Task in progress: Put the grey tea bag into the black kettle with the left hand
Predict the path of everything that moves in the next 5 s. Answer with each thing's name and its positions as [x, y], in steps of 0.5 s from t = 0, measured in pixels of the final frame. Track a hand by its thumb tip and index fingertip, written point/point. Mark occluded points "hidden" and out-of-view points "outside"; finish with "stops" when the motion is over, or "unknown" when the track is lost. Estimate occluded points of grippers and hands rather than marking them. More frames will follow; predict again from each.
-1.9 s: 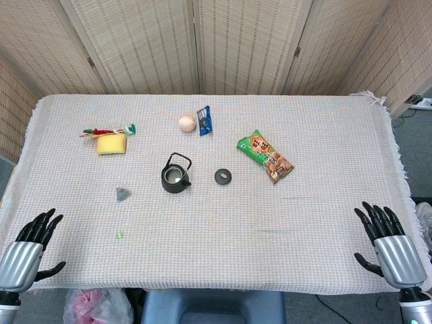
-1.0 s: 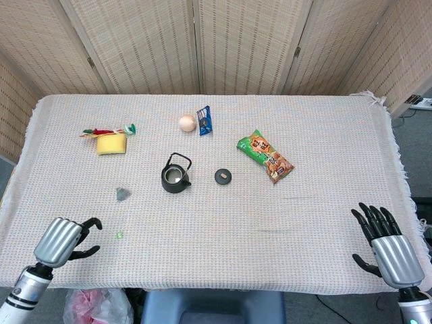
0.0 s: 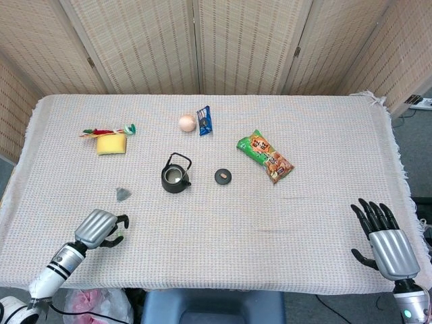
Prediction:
left robot hand: [123, 237]/[126, 227] [126, 240]/[130, 231] [126, 241]/[129, 233] [123, 240]/[126, 232] [121, 240]/[123, 233] [119, 238]/[119, 235] [116, 236]/[116, 234] [110, 233]/[110, 230] [106, 227]/[106, 225] [108, 218]/[109, 215] [115, 207]/[116, 203]

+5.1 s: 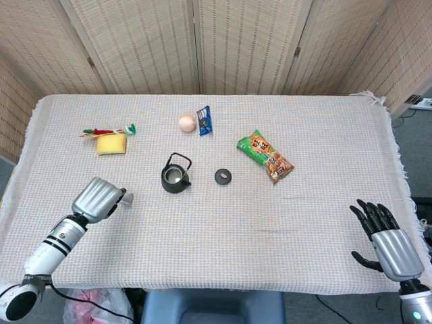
grey tea bag: [126, 200] [144, 218] [147, 194] [154, 182] [171, 193] [177, 175] [181, 183] [180, 178] [171, 171] [174, 174] [175, 174]
left robot hand: [116, 205]/[117, 202] [126, 196]/[128, 193] [137, 182]/[140, 179] [148, 173]/[151, 170] [165, 167]/[168, 164] [174, 162]/[176, 159] [173, 161]/[176, 158] [170, 158]/[173, 155] [166, 158]/[168, 155] [161, 176]/[166, 170] [154, 212]/[175, 184]
right robot hand: [352, 252]/[350, 207] [354, 251]/[354, 205] [360, 248]/[364, 201] [364, 247]/[370, 200] [363, 246]/[368, 199] [369, 243]/[375, 195] [372, 240]/[380, 193] [373, 238]/[381, 192] [372, 237]/[381, 190] [371, 238]/[379, 191] [370, 241]/[378, 194]

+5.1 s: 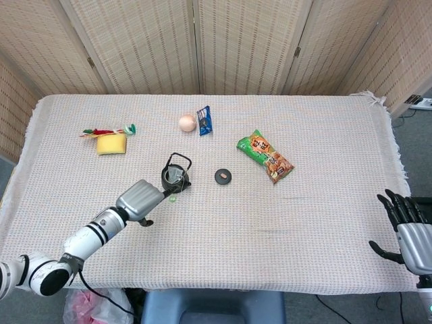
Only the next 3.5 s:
left robot hand: [153, 222]/[177, 188] [153, 211]/[171, 179] [159, 197]/[174, 173] [164, 197]/[178, 174] [163, 196]/[177, 174] [161, 198]/[175, 176] [161, 198]/[175, 176] [161, 194]/[175, 171]

